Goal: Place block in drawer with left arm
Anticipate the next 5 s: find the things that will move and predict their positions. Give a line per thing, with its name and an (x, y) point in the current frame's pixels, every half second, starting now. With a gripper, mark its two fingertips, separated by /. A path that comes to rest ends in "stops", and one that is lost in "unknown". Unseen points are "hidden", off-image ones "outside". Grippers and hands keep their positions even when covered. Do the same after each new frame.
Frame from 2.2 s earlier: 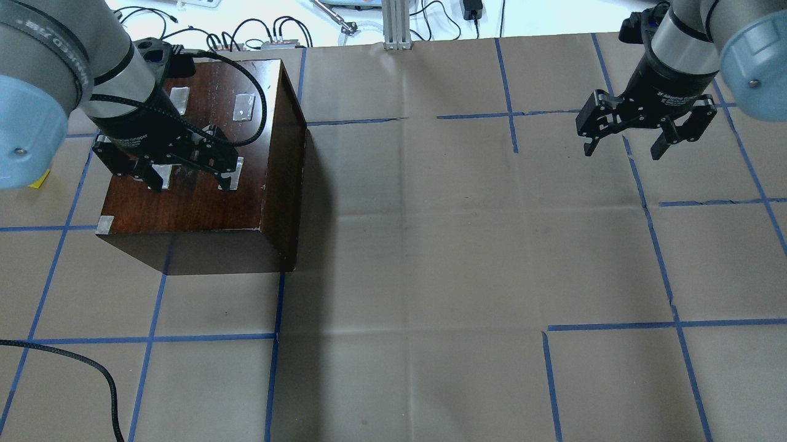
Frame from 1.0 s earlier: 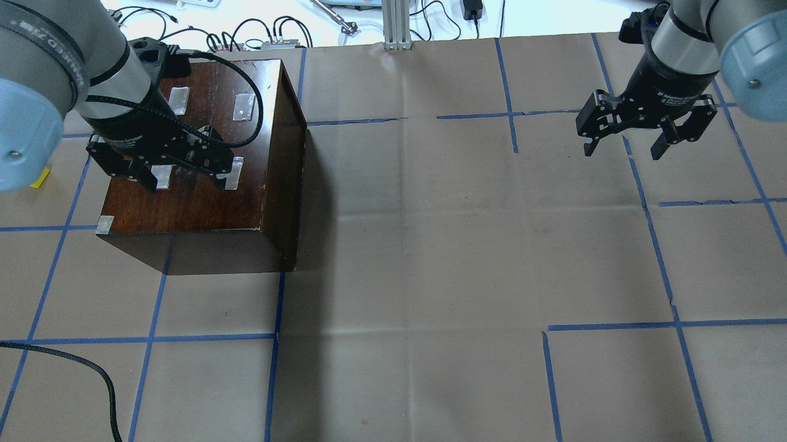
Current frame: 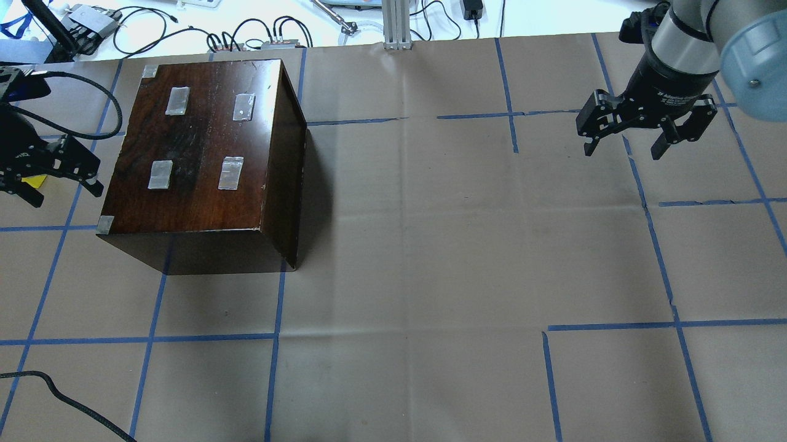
light wooden drawer: hidden hidden hidden hidden hidden hidden hidden hidden hidden (162, 166) (146, 166)
robot's left gripper: (42, 202)/(99, 193) (49, 178)/(93, 170) (77, 165)/(114, 158) (85, 161)/(120, 155) (90, 163)/(124, 156) (95, 167)/(128, 159) (99, 169)/(131, 161) (99, 168)/(131, 160) (96, 174)/(128, 166) (80, 180)/(114, 173) (55, 187)/(92, 181)

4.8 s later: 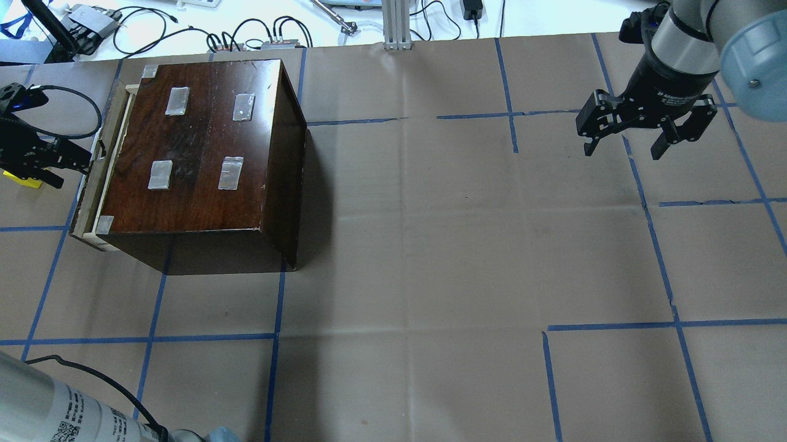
light wooden drawer: (151, 166) (137, 167) (125, 167) (118, 168) (111, 168) stops
robot's left gripper: (63, 185)/(99, 179) (43, 191)/(79, 184) (29, 195)/(66, 187) (19, 197)/(56, 189) (13, 196)/(51, 189) (4, 199)/(42, 192) outside/(12, 177) outside/(2, 166) outside/(20, 173) (0, 169)/(32, 175) (17, 168)/(45, 174)

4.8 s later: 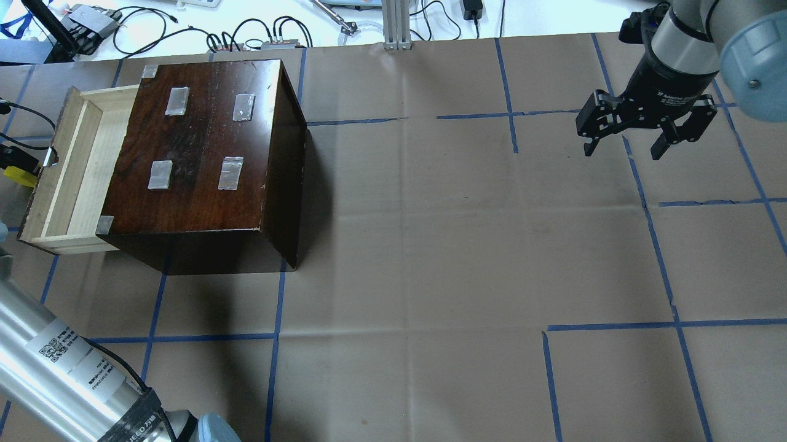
yellow block: (21, 172) (21, 172) (0, 156) hidden (31, 175) (63, 177) (88, 177) (93, 173) stops
robot's left gripper: (11, 169)/(41, 175) (26, 169)/(44, 173) outside/(5, 153) outside (37, 175)/(62, 176) (78, 186)/(102, 185) (91, 176)/(115, 176) (96, 170)/(120, 170) (75, 159)/(117, 160) (43, 136)/(94, 138) (101, 166)/(159, 161)

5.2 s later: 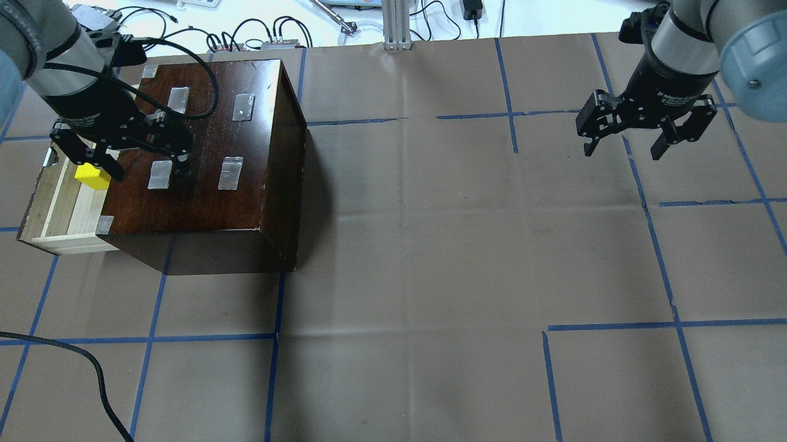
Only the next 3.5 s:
robot's left gripper: (123, 177)/(185, 171) (157, 182)/(221, 174) (157, 180)/(221, 172) (155, 178)/(220, 171) (154, 176)/(219, 169) (152, 175)/(218, 168) stops

